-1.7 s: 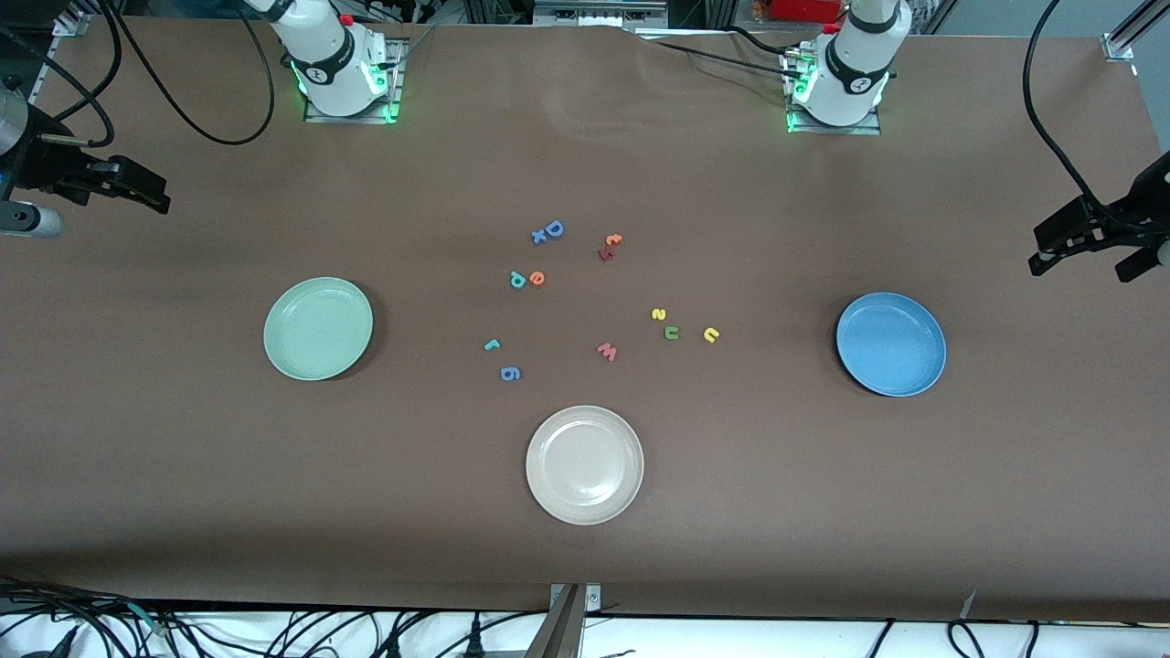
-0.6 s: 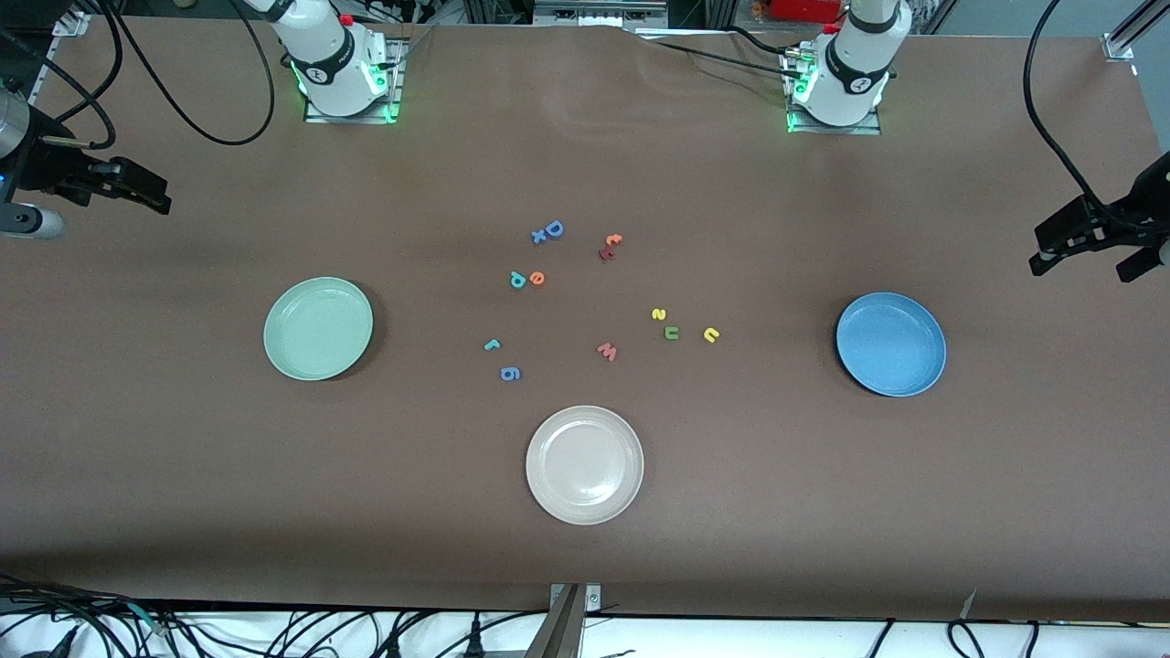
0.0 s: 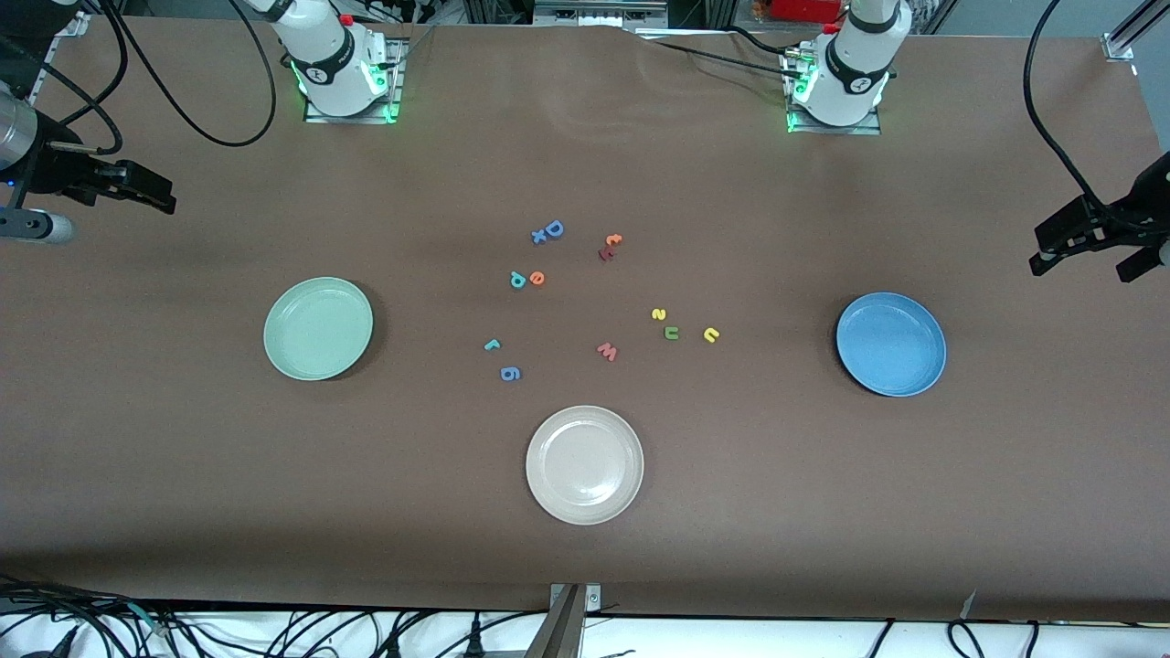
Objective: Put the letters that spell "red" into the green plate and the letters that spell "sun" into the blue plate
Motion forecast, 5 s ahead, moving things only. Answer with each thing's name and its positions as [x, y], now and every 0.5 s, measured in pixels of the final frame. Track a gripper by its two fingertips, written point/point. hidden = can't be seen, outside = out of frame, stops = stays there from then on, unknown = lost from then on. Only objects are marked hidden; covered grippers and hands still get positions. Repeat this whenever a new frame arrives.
robot's left gripper: [1037, 267]/[1119, 273] [1037, 267]/[1119, 273] [1037, 268]/[1119, 273] [1037, 268]/[1120, 273] [1034, 267]/[1116, 273] [960, 275]/[1038, 288] [901, 313]/[968, 327] [892, 326]/[960, 342] [845, 318]/[909, 337] [773, 312]/[825, 332] [720, 312]/[765, 328]
robot's right gripper: [98, 200]/[170, 207] [105, 209]/[176, 216] [107, 210]/[178, 218] [119, 211]/[190, 216] [248, 255]/[315, 257] [344, 283]/[400, 293] [433, 304]/[477, 323] [459, 317]/[494, 340] [475, 334]/[499, 354] [485, 344]/[491, 349] [461, 351]/[468, 355]

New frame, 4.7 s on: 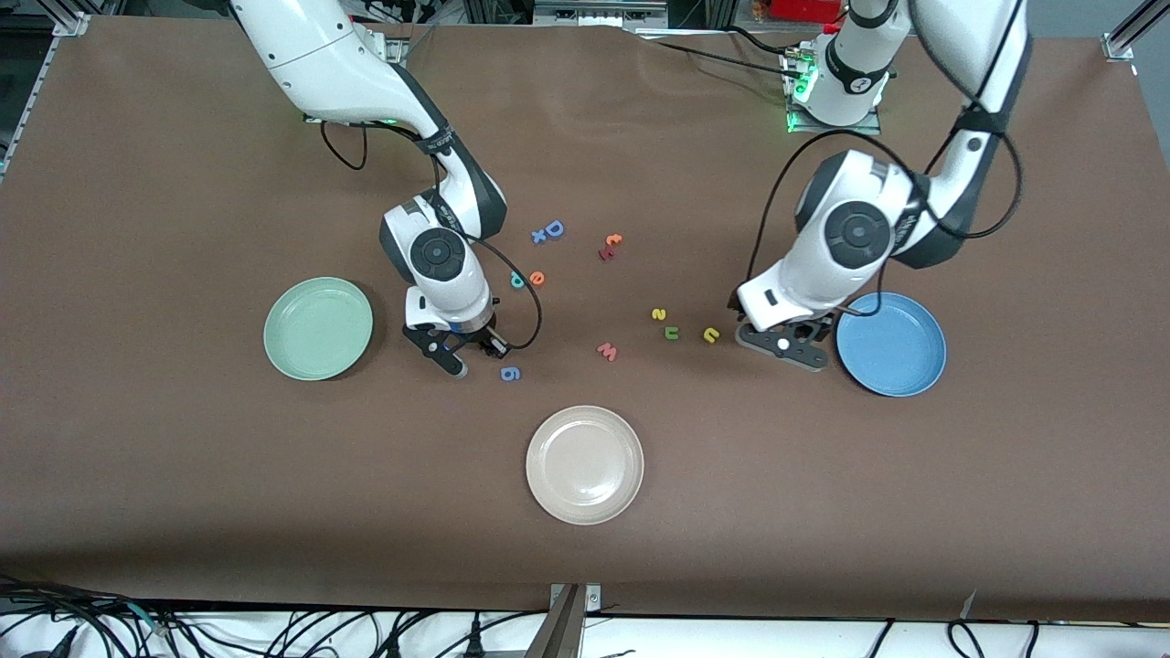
robot's left gripper: [742, 313]/[792, 331] [716, 315]/[757, 331] [705, 315]/[738, 329] [697, 315]/[727, 328] [696, 319]/[724, 331] [698, 322]/[718, 331] [703, 326]/[716, 332] [718, 339]/[730, 344] [731, 347]/[744, 351] [710, 340]/[733, 342] [704, 344]/[727, 343]
robot's right gripper: [483, 347]/[489, 351] [425, 345]/[432, 348] [333, 334]/[342, 336] [308, 326]/[322, 327] [323, 316]/[367, 325] [435, 274]/[471, 298] [497, 254]/[522, 286] [509, 256]/[529, 288] [509, 261]/[526, 291] [512, 265]/[526, 292] [511, 274]/[520, 289]

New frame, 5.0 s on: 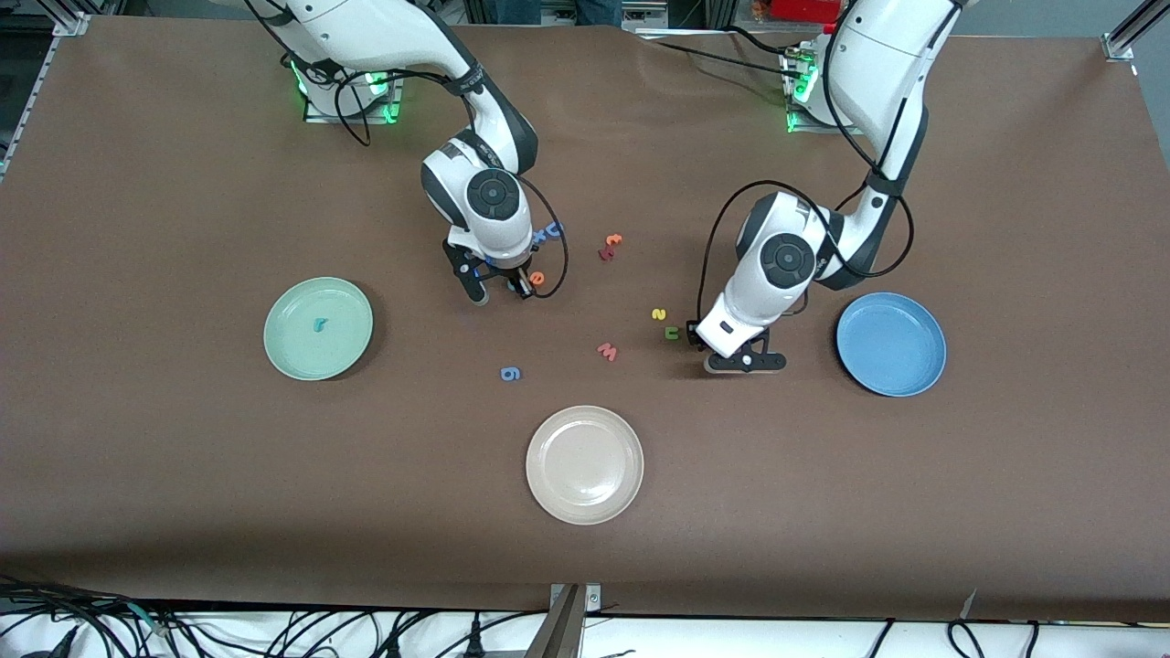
yellow letter u: hidden [720, 355] hidden hidden hidden hidden hidden hidden [867, 344] stops
robot's left gripper: [702, 342]/[725, 342] [713, 350]/[747, 348] [714, 349]/[744, 347] [719, 350]/[739, 349] [722, 350]/[735, 350] [775, 366]/[789, 370] [856, 359]/[870, 365] [869, 334]/[883, 339] [855, 336]/[894, 353] [764, 338]/[810, 350] [696, 335]/[740, 330]
robot's right gripper: [512, 274]/[520, 289] [475, 285]/[487, 299] [385, 292]/[401, 304] [333, 306]/[351, 316] [315, 310]/[346, 325] [369, 285]/[401, 307] [480, 256]/[507, 282] [518, 263]/[544, 284] [528, 266]/[549, 283] [533, 271]/[546, 281] [518, 280]/[528, 288]

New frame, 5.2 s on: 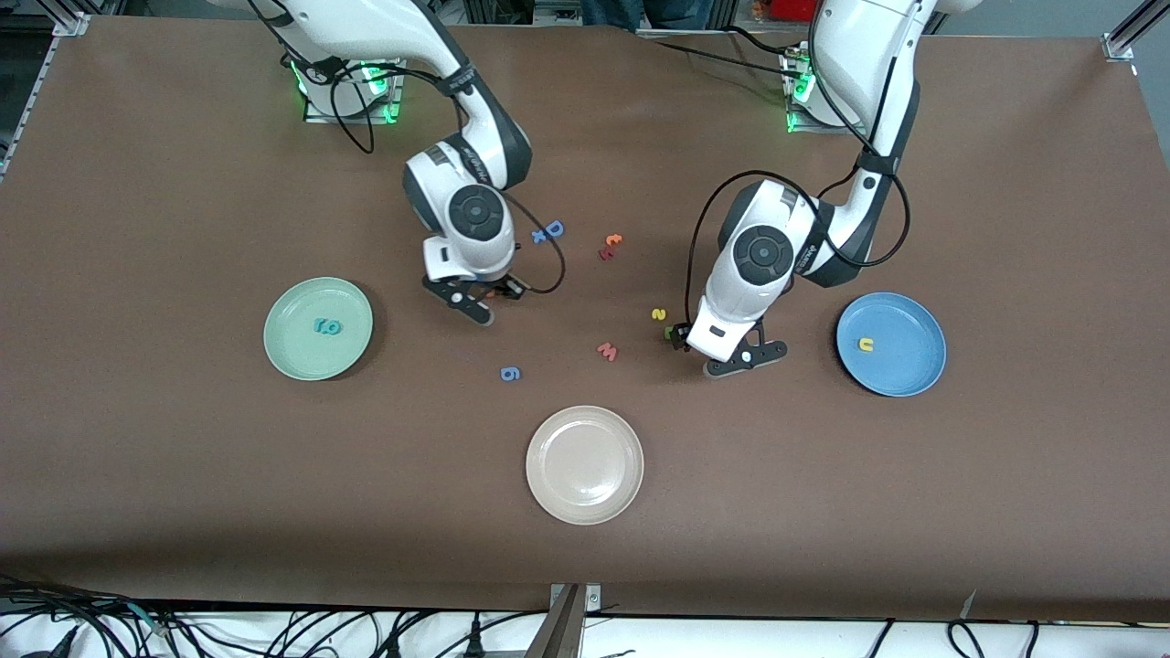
robot's left gripper: [687, 342]/[728, 330] [674, 334]/[716, 331] [663, 324]/[704, 328] [655, 323]/[695, 327] [657, 324]/[693, 329] [660, 327]/[687, 330] [669, 330]/[683, 331] [729, 353]/[743, 357] [850, 360]/[864, 368] [901, 345]/[914, 354] [885, 337]/[914, 356]
robot's right gripper: [488, 283]/[500, 290] [374, 293]/[388, 298] [295, 297]/[311, 299] [283, 303]/[298, 304] [287, 305]/[304, 306] [276, 307]/[317, 310] [258, 301]/[313, 303] [190, 267]/[257, 267] [169, 241]/[237, 241] [142, 255]/[212, 253] [78, 195]/[151, 196]

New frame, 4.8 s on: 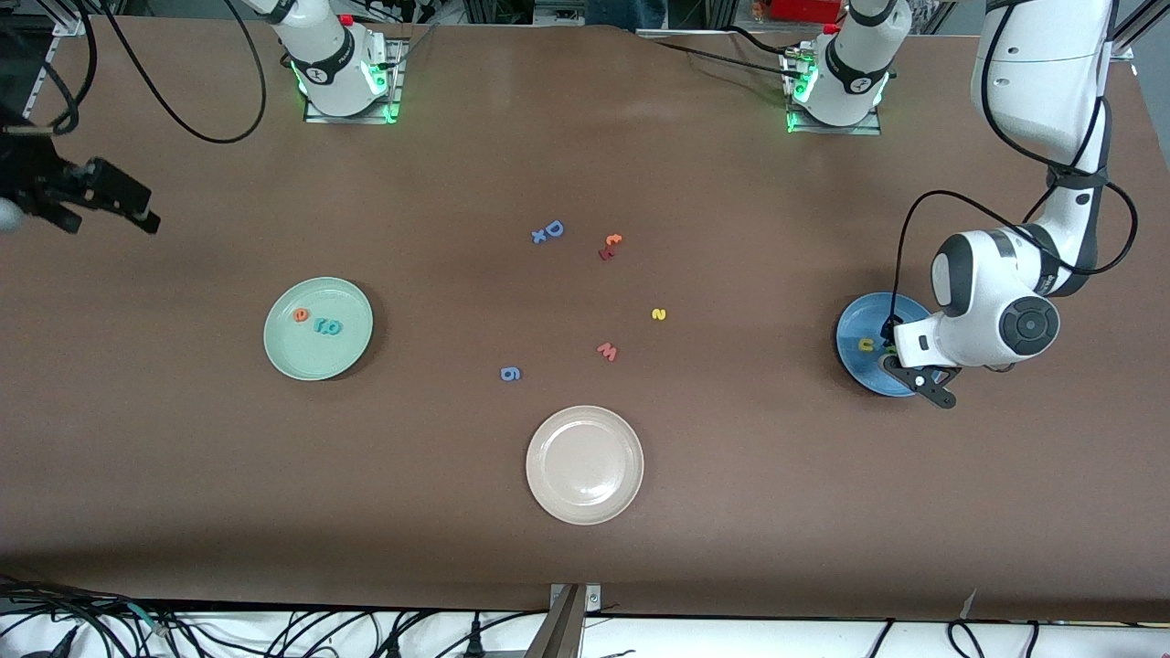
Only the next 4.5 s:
robot's left gripper: [892, 338]/[909, 349] [831, 339]/[875, 365] [694, 305]/[742, 317] [656, 306]/[702, 306] [645, 308]/[688, 304] [640, 309]/[677, 305] [647, 310]/[672, 309] [663, 317]/[677, 318] [716, 340]/[730, 343] [836, 359]/[850, 366]
robot's right gripper: [83, 230]/[155, 231] [77, 188]/[153, 190] [79, 192]/[153, 194] [71, 216]/[145, 218] [65, 227]/[139, 229] [62, 228]/[136, 231] [85, 228]/[158, 230] stops

